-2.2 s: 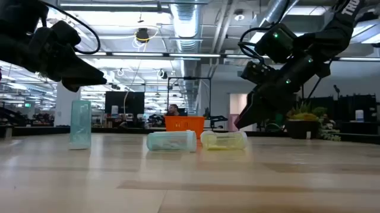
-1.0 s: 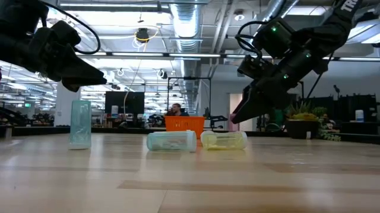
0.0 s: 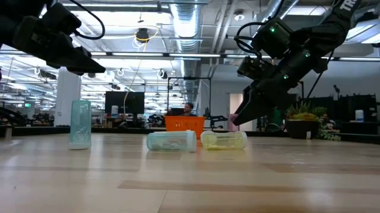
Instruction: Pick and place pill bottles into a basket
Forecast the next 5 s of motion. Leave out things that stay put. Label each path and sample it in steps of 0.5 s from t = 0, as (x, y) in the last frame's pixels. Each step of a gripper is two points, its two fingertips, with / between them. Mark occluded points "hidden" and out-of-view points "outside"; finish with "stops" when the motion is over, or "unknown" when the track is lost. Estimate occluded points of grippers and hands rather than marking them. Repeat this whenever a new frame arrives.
pink pill bottle: (234, 124) (234, 124) (226, 121) (211, 96) (196, 78) (191, 108) (189, 119) (190, 120) stops
robot's right gripper: (234, 125)/(231, 122) (233, 124)/(231, 122) (226, 117)/(226, 116) (199, 76)/(199, 75) (199, 75)/(199, 75) (187, 101)/(188, 101) (186, 111)/(187, 111) (188, 113)/(189, 113) stops

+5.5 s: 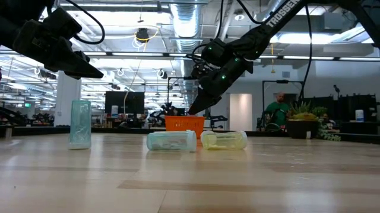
robot's left gripper: (102, 76)/(97, 73) (101, 81)/(95, 77) (85, 103)/(72, 98) (85, 114)/(72, 113) (80, 113)/(69, 110) (80, 102)/(64, 101) (82, 99)/(66, 97) (83, 123)/(66, 124) (87, 129)/(70, 129) (87, 128)/(62, 126) (95, 115)/(69, 112)
robot's right gripper: (188, 113)/(190, 114) (193, 94)/(194, 96) (206, 99)/(206, 102) (206, 99)/(206, 102) (207, 100)/(207, 103) (209, 101)/(209, 104) (223, 93)/(214, 101) (228, 91)/(217, 100) stops

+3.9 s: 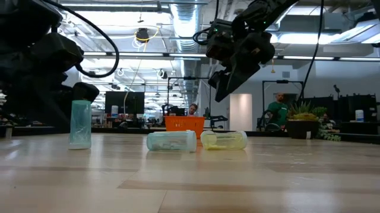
teal pill bottle: (80, 125) (82, 125) (84, 125) (85, 125) (84, 125) (84, 125) (94, 120) (120, 109) (146, 97) (166, 91) (176, 94)
robot's left gripper: (86, 129)/(69, 129) (89, 129)/(66, 128) (92, 119)/(66, 116) (103, 111)/(79, 108) (102, 110)/(76, 107) (102, 110)/(76, 107) (98, 109)/(78, 108) (105, 101)/(94, 101) (154, 85)/(150, 87) (168, 77)/(166, 77) (176, 83)/(175, 84)
robot's right gripper: (228, 91)/(217, 100) (228, 91)/(217, 100) (228, 91)/(217, 100) (228, 91)/(217, 100) (228, 91)/(217, 100) (228, 91)/(217, 100) (228, 91)/(217, 100) (228, 92)/(218, 100) (231, 94)/(222, 103) (232, 98)/(224, 105) (223, 98)/(217, 104)

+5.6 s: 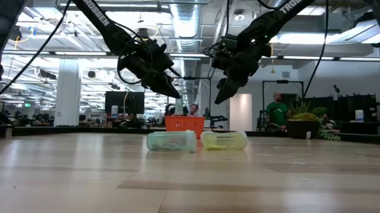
robot's left gripper: (180, 98)/(179, 98) (180, 99)/(178, 99) (175, 103)/(172, 102) (160, 106)/(154, 105) (139, 85)/(128, 79) (121, 75)/(109, 71) (127, 76)/(116, 74) stops
robot's right gripper: (219, 97)/(215, 103) (218, 96)/(214, 102) (218, 94)/(212, 101) (228, 93)/(219, 102) (224, 106)/(218, 116) (215, 97)/(211, 109) (248, 61)/(242, 77) (244, 55)/(232, 65) (235, 110)/(224, 110) (242, 121)/(229, 122) (240, 135)/(225, 137)

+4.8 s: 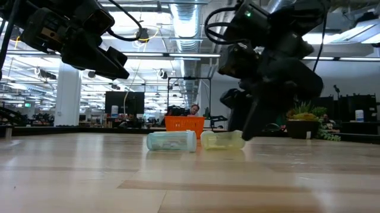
yellow pill bottle: (223, 140) (223, 140) (222, 140) (222, 140) (221, 140) (222, 138) (232, 127) (201, 98) (189, 85) (185, 96) hidden
robot's left gripper: (127, 75)/(118, 71) (127, 76)/(118, 71) (127, 75)/(118, 71) (127, 76)/(118, 71) (127, 75)/(118, 71) (127, 75)/(118, 71) (127, 76)/(118, 71) (127, 76)/(118, 71) (131, 70)/(122, 64) stops
robot's right gripper: (241, 138)/(227, 139) (241, 135)/(227, 137) (239, 137)/(228, 139) (240, 139)/(229, 139) (232, 159)/(222, 157) (229, 149)/(221, 149) (244, 135)/(236, 136) (201, 101)/(198, 102) (188, 87)/(189, 88) (185, 97)/(186, 98) (184, 109)/(185, 109)

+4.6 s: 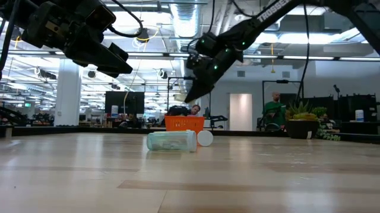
robot's left gripper: (131, 70)/(122, 65) (131, 70)/(122, 65) (131, 70)/(122, 65) (131, 70)/(122, 65) (132, 70)/(124, 66) (133, 69)/(125, 65) (134, 69)/(126, 64) (138, 56)/(128, 52) (141, 53)/(132, 50) (145, 66)/(136, 63) (159, 84)/(151, 83)
robot's right gripper: (185, 102)/(185, 103) (185, 109)/(186, 109) (185, 110)/(187, 110) (195, 109)/(195, 110) (213, 82)/(212, 86) (236, 79)/(232, 86) (254, 78)/(249, 85) (271, 104)/(265, 108) (266, 104)/(261, 107) stops

